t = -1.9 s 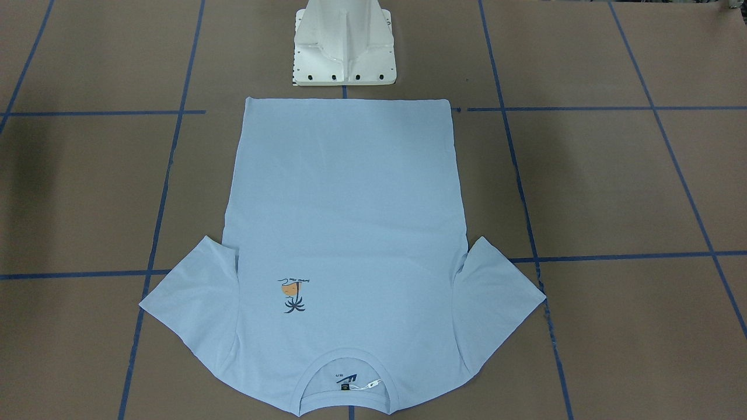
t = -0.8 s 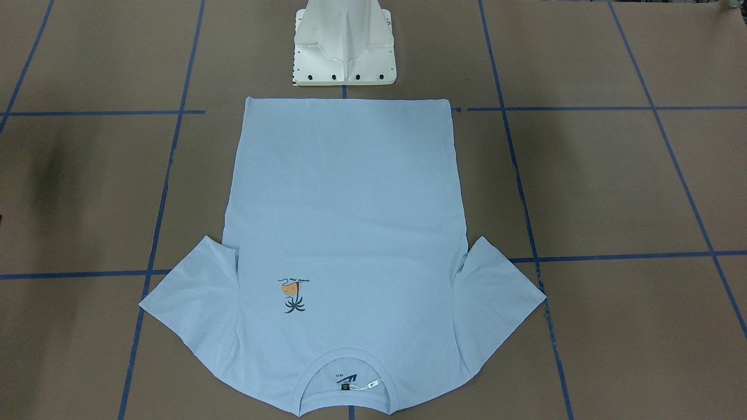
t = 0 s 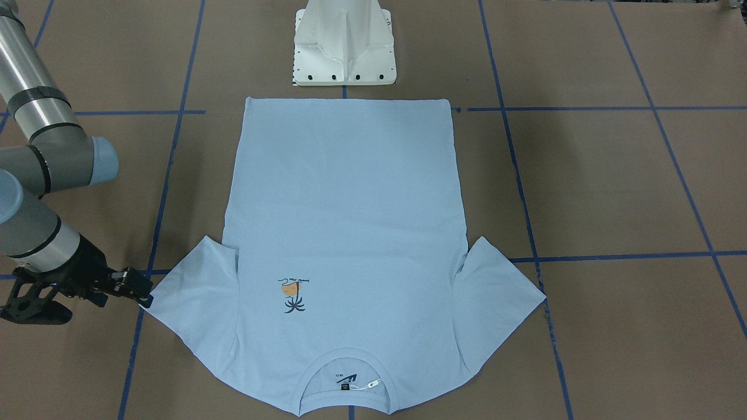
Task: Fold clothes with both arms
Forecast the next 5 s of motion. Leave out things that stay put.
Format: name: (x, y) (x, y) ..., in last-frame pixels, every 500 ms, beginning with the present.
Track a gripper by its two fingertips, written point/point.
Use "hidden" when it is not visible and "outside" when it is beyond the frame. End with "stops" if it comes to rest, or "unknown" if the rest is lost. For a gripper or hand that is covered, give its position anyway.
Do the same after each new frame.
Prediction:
robot's left gripper: outside outside outside outside outside outside outside/(730, 160) (631, 215)/(592, 207) (566, 272)/(529, 274) (558, 299)/(529, 302) (551, 299)/(530, 302)
robot's right gripper: (148, 304)/(105, 303) (161, 313)/(121, 311) (164, 309)/(130, 307) (147, 306)/(147, 306) (206, 303)/(206, 302) (278, 307)/(277, 307) (305, 304)/(286, 300) (253, 273)/(211, 269) (200, 258)/(162, 254) (194, 254)/(157, 253) (194, 255)/(157, 253)

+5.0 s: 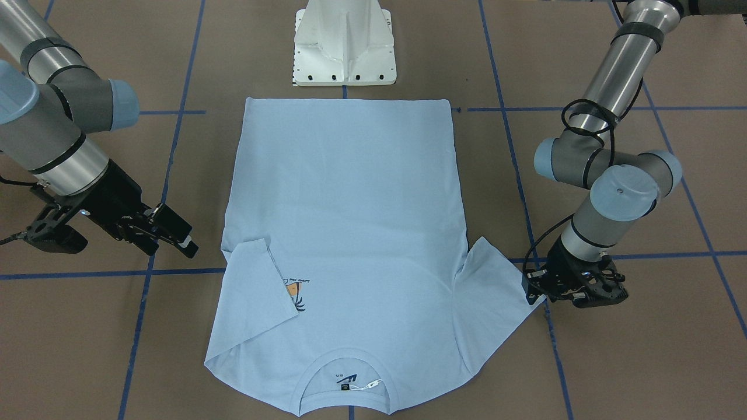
robot's left gripper: (551, 299)/(529, 302) (539, 301)/(539, 301) (545, 301)/(536, 302) (554, 298)/(531, 301) (548, 299)/(531, 301) (533, 298)/(532, 298) (492, 291)/(491, 291) (429, 286)/(428, 287) (413, 292)/(412, 292) (403, 263)/(384, 265) (434, 201)/(405, 200)
robot's right gripper: (194, 255)/(157, 253) (194, 256)/(157, 254) (195, 256)/(158, 254) (196, 256)/(159, 254) (196, 256)/(159, 254) (196, 257)/(159, 254) (194, 258)/(157, 256) (195, 258)/(158, 256) (197, 256)/(160, 255) (210, 238)/(174, 238) (267, 158)/(235, 155)

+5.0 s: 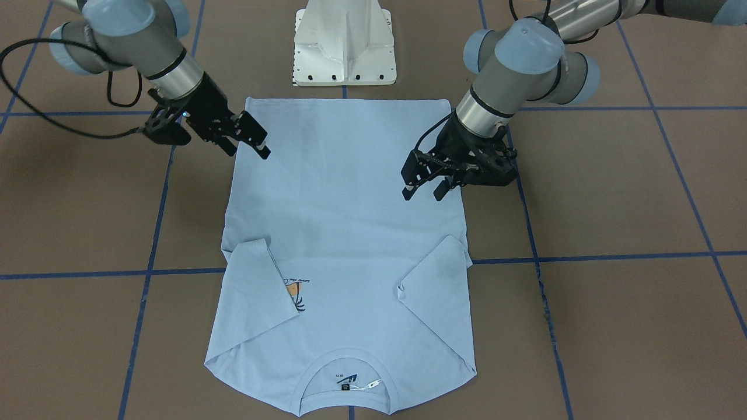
robot's left gripper: (434, 202)/(405, 201) (442, 192)/(412, 191) (438, 190)/(409, 190) (436, 189)/(407, 188) (435, 187)/(406, 187) (424, 167)/(397, 168) (429, 121)/(404, 126) (448, 113)/(428, 120) (450, 107)/(430, 114) (447, 103)/(430, 110) (441, 104)/(439, 105)
robot's right gripper: (266, 160)/(234, 158) (275, 115)/(247, 108) (269, 108)/(243, 99) (261, 107)/(246, 101) (252, 105)/(249, 104) (249, 99)/(249, 99) stops

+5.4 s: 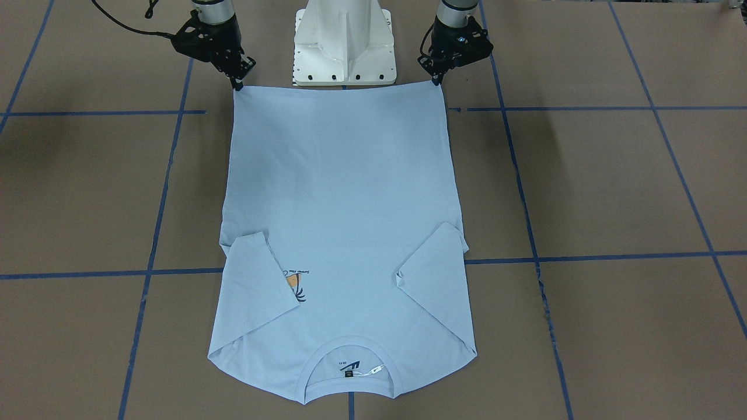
light blue T-shirt: (343, 240) (342, 233) (344, 253) (346, 274) (346, 282) (346, 289) (343, 296) stops
robot's left gripper: (435, 86)/(434, 86) (425, 64)/(425, 64) (441, 127)/(441, 127) (475, 227)/(475, 227) (486, 291)/(486, 291) (481, 314)/(481, 314) (481, 319)/(481, 319) (483, 320)/(479, 321) (493, 322)/(475, 326) (502, 307)/(482, 311) (504, 299)/(484, 303)
robot's right gripper: (239, 91)/(239, 90) (232, 83)/(231, 82) (233, 149)/(232, 149) (219, 251)/(218, 250) (216, 323)/(215, 323) (213, 342)/(212, 342) (203, 353)/(202, 352) (204, 354)/(203, 354) (211, 355)/(201, 353) (221, 332)/(194, 326) (227, 251)/(201, 242)

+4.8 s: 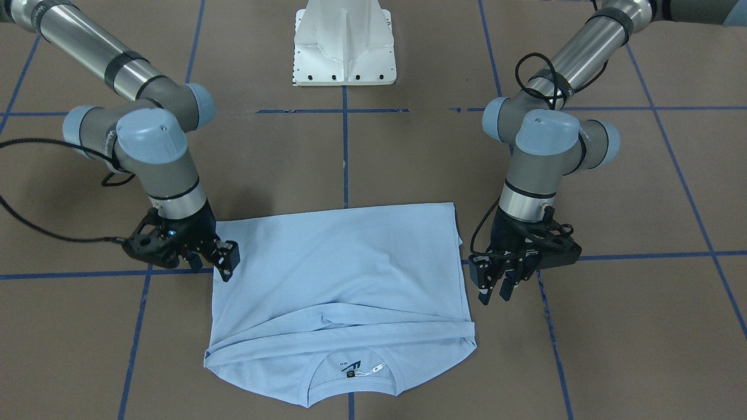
light blue T-shirt: (341, 300) (341, 300) (341, 300) (331, 284) (319, 264) (307, 243) (294, 199) (282, 149) stops
robot's left gripper: (504, 300)/(484, 303) (504, 299)/(484, 303) (504, 299)/(484, 303) (505, 299)/(485, 303) (503, 298)/(483, 302) (485, 283)/(464, 285) (465, 253)/(445, 252) (461, 231)/(440, 229) (439, 186)/(418, 189) (407, 147)/(386, 152) (406, 148)/(386, 154)
robot's right gripper: (227, 271)/(202, 264) (228, 233)/(203, 223) (227, 231)/(205, 221) (219, 228)/(218, 228) (215, 201)/(215, 201) (223, 132)/(222, 132) (249, 52)/(248, 52) (266, 26)/(249, 23) (264, 62)/(234, 54) (229, 138)/(198, 129) (219, 159)/(187, 149)

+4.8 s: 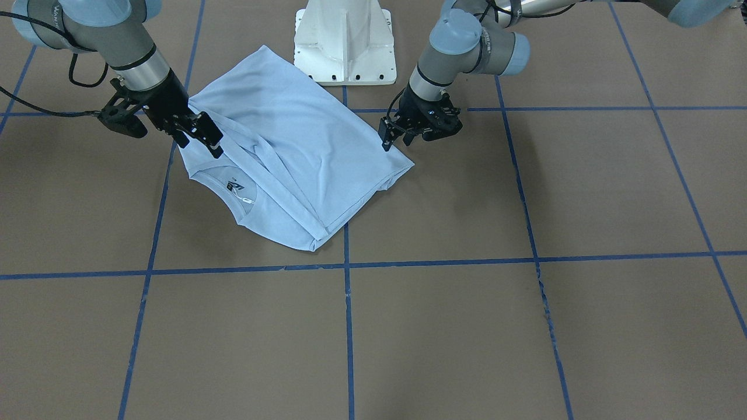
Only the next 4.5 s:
light blue T-shirt: (282, 149) (291, 153) (299, 157) (311, 168) (332, 202) (354, 236) (360, 245) stops
robot's left gripper: (404, 146)/(384, 151) (407, 153)/(391, 158) (404, 163)/(404, 163) (435, 206)/(435, 206) (437, 303)/(437, 303) (461, 318)/(447, 321) (486, 275)/(465, 277) stops
robot's right gripper: (219, 157)/(188, 148) (217, 161)/(186, 151) (214, 164)/(183, 154) (215, 165)/(184, 155) (241, 167)/(209, 159) (272, 164)/(238, 158) (320, 154)/(282, 152) (337, 153)/(299, 158) (328, 152)/(291, 159) (292, 149)/(255, 157)

